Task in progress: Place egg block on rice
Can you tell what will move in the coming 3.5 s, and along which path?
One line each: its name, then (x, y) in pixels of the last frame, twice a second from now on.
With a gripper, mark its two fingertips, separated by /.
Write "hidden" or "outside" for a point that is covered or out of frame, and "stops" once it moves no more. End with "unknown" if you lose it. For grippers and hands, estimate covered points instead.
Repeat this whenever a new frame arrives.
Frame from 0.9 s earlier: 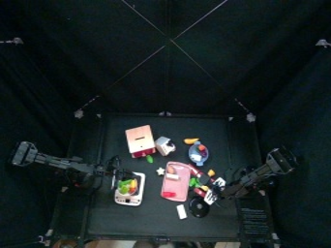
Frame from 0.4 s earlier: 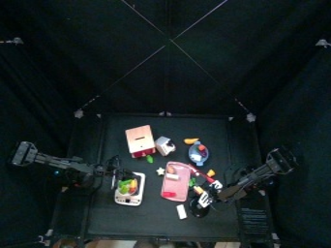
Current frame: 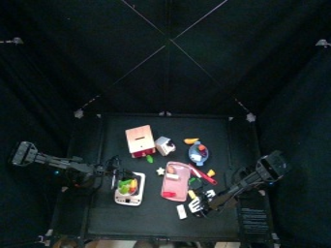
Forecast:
yellow egg block: (192, 195) (183, 207) (181, 210) stops
robot's right gripper: (194, 201)/(199, 197) (183, 214)/(189, 211) (180, 218)/(187, 215) (180, 219)/(187, 216) (180, 219)/(187, 216) (178, 219)/(187, 216) (179, 219)/(187, 215) (178, 217)/(189, 213)

